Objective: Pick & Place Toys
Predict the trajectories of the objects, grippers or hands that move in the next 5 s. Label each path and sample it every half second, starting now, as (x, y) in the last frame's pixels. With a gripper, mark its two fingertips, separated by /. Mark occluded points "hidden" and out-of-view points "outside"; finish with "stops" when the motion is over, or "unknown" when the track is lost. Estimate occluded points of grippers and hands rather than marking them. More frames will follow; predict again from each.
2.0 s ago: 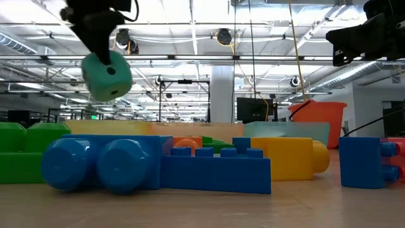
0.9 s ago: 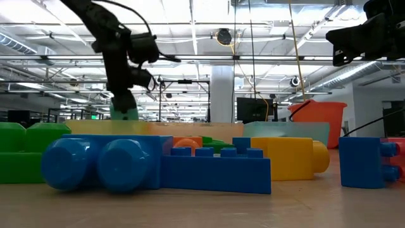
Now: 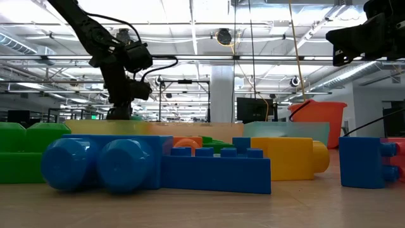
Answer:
robot's left gripper: (131, 117)/(130, 126) (130, 101)/(127, 116) (132, 57)/(136, 73) (137, 14)/outside outside outside outside (41, 66)/(42, 67) outside outside outside

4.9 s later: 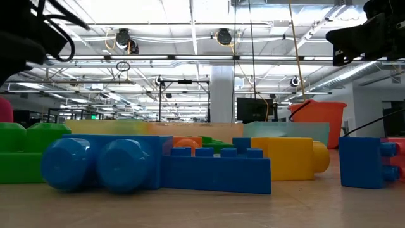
pink foam die: (1, 121) (3, 121) (4, 123) (8, 124) (26, 119) (83, 93) (111, 98) (117, 117) (121, 129) (123, 131) (123, 131)
robot's left gripper: outside outside outside outside/(1, 110) (30, 96)/(34, 99) (89, 72)/(92, 73) (118, 77)/(119, 77) (119, 108)/(119, 108) (127, 112)/(134, 117) (130, 93)/(145, 100) (167, 68)/(175, 60)

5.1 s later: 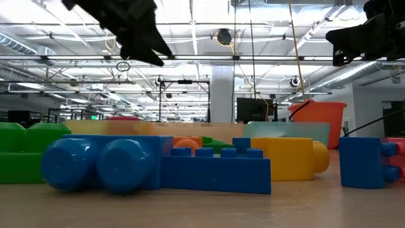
orange toy brick: hidden hidden hidden hidden hidden hidden hidden hidden hidden (292, 24) (272, 42)
robot's left gripper: (165, 62)/(172, 52) (124, 34)/(117, 14) (109, 54)/(105, 37) (98, 56)/(92, 39) (97, 64)/(91, 48) (97, 64)/(91, 48) (97, 64)/(91, 48) (97, 64)/(91, 48) (97, 64)/(91, 48) (99, 48)/(93, 30) (104, 44)/(103, 24)
robot's right gripper: (328, 42)/(328, 42) (328, 41)/(328, 41) (329, 19)/(329, 19) (328, 17)/(328, 17) outside/(341, 2) outside/(380, 69) outside outside outside (281, 43)/(276, 48) (257, 82)/(256, 80)

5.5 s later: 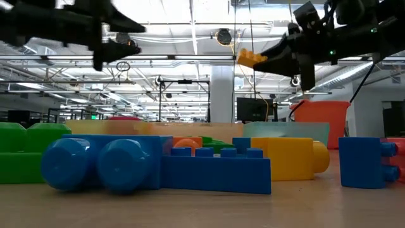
orange toy brick: (252, 60) (254, 52) (254, 44) (253, 49) hidden hidden hidden hidden hidden hidden hidden
red toy brick: (400, 160) (400, 160) (400, 160) (400, 160) (400, 160) (400, 160) (400, 160) (400, 160) (400, 160) (397, 160) (366, 156)
small blue toy brick: (367, 162) (367, 162) (367, 162) (367, 162) (367, 162) (367, 162) (367, 162) (367, 162) (367, 162) (367, 162) (356, 162)
robot's left gripper: (144, 48)/(149, 28) (218, 46)/(230, 30) (247, 55)/(259, 38) (252, 47)/(255, 40) (218, 69)/(221, 66) (195, 112)/(198, 110) (188, 114)/(200, 108) (196, 88)/(208, 74) (201, 83)/(213, 68) stops
robot's right gripper: (254, 70)/(255, 65) (256, 63)/(257, 57) (255, 54)/(256, 49) (255, 57)/(256, 51) (258, 52)/(260, 50) (258, 47)/(260, 46) (257, 43)/(257, 46) (288, 49)/(270, 60) (396, 141)/(343, 144) (393, 171)/(358, 168) (313, 134)/(312, 134)

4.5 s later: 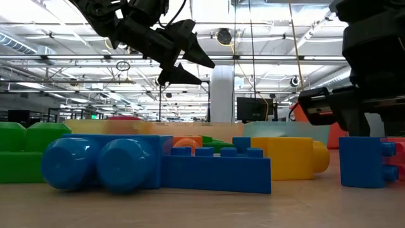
red toy brick: (397, 160) (366, 156) (336, 155) (315, 153) (310, 152) (313, 153) (281, 99) (246, 48) (234, 54) (222, 77) (209, 101)
small blue toy brick: (367, 162) (356, 162) stops
robot's left gripper: (203, 82)/(215, 66) (202, 82)/(215, 66) (202, 84)/(214, 67) (202, 84)/(214, 67) (202, 84)/(214, 67) (202, 84)/(214, 67) (208, 75)/(219, 56) (229, 43)/(235, 22) (229, 52)/(235, 36) (228, 54)/(229, 50) (204, 82)/(207, 80)
robot's right gripper: (393, 171)/(358, 168) (313, 134)/(312, 134) outside (336, 149)/(335, 149) (314, 131)/(299, 129) (307, 159)/(291, 154) (287, 116)/(284, 116) (252, 55)/(251, 57) (240, 60)/(239, 62) (236, 64)/(235, 66) (253, 70)/(253, 73)

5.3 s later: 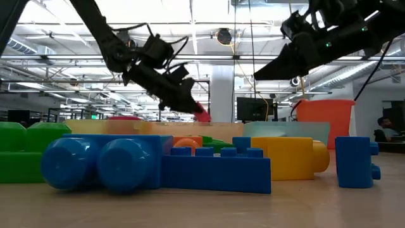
small blue toy brick: (356, 162) (356, 162) (356, 162) (356, 162) (355, 162) (325, 128) (261, 64) (244, 65) (236, 60) hidden hidden
robot's left gripper: (199, 113)/(202, 112) (192, 106)/(203, 102) (194, 69)/(203, 51) (198, 61)/(209, 38) (198, 60)/(210, 34) (201, 63)/(213, 37) (232, 63)/(241, 43) (234, 64)/(243, 51) (235, 62)/(237, 58) (201, 69)/(204, 68) (202, 119)/(205, 118)
robot's right gripper: (255, 81)/(255, 83) (254, 80)/(255, 82) (294, 64)/(274, 73) (381, 140)/(315, 144) (384, 176)/(334, 173) (346, 130)/(334, 132) (266, 69)/(265, 71) (246, 63)/(245, 65) (242, 65)/(241, 68) (243, 63)/(242, 71) (244, 65)/(242, 72)

